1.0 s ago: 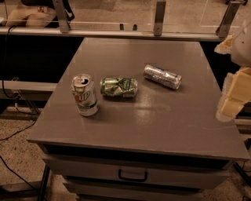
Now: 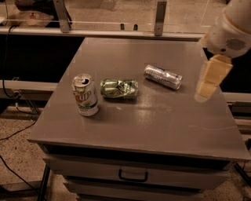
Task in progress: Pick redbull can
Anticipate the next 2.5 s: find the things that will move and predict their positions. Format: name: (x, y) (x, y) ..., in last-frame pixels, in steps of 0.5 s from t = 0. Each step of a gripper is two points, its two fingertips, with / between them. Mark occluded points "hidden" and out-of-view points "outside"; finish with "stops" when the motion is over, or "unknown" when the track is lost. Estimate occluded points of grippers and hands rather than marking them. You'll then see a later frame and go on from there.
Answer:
robot gripper: (200, 100)/(204, 68) (185, 92)/(189, 63) (172, 90)/(176, 64) (165, 92)/(170, 68) (160, 93)/(166, 71) (161, 90)/(165, 74)

